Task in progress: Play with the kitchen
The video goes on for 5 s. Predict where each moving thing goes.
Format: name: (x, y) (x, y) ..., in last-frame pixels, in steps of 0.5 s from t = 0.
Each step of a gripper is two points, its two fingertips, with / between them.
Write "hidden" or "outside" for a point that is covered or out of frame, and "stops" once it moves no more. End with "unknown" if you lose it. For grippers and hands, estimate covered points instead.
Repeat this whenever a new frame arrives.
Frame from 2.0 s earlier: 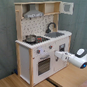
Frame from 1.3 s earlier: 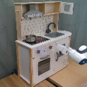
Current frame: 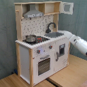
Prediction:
gripper: (66, 32)/(71, 35) (70, 29)/(75, 33) (75, 24)/(79, 29) (80, 17)/(83, 24) (83, 13)/(84, 21) (85, 10)/(84, 19) outside/(86, 14) outside/(86, 15) outside/(85, 16) (86, 11)/(86, 11) (86, 8)/(86, 8)

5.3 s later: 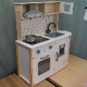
white toy microwave door: (67, 8) (67, 8) (67, 8) (67, 8) (67, 8) (67, 8) (67, 8) (67, 8) (66, 8) (64, 8) (62, 8)
gripper: (86, 7)/(86, 7) (85, 6)/(85, 6) (84, 5)/(84, 5) (86, 3)/(86, 3) (86, 5)/(86, 5) (84, 7)/(84, 7) (81, 8)/(81, 8) (77, 8)/(77, 8) (73, 7)/(73, 7) (68, 7)/(68, 7) (64, 7)/(64, 7)

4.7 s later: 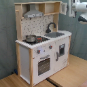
white toy microwave door: (64, 8) (61, 8) (59, 8) (57, 8) (55, 8) (54, 8) (53, 8) stops
gripper: (67, 7)/(67, 7) (63, 6)/(63, 6) (59, 6)/(59, 6) (56, 6)/(56, 6) (53, 6)/(53, 6) (51, 6)/(51, 6) (50, 5)/(50, 5) (49, 3)/(49, 3) outside/(49, 7) outside/(49, 6) outside/(49, 6)

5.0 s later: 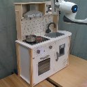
gripper: outside/(49, 6) (48, 2)/(49, 10) (47, 7)/(48, 14) (46, 14)/(48, 20) (46, 20)/(49, 26) (48, 24)/(50, 29) (48, 26)/(52, 29) (46, 37)/(50, 39) (48, 41)/(53, 42) (48, 45)/(53, 47) (49, 48)/(53, 50)

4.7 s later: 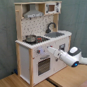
gripper: (48, 47)/(53, 48) (49, 48)/(53, 51) (50, 49)/(53, 53) (51, 50)/(53, 54) (51, 49)/(53, 55) (52, 49)/(53, 55) (53, 48)/(53, 54) (54, 49)/(53, 55) (53, 49)/(52, 55) (52, 46)/(52, 52) (52, 44)/(52, 50)

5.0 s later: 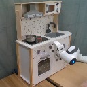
gripper: (52, 44)/(52, 50) (52, 43)/(53, 49) (51, 43)/(54, 48) (51, 43)/(54, 47) (51, 43)/(55, 46) (51, 43)/(55, 45) (51, 43)/(56, 44) (51, 43)/(56, 43) (50, 44)/(56, 43) (50, 46)/(55, 44) (49, 48)/(54, 46)

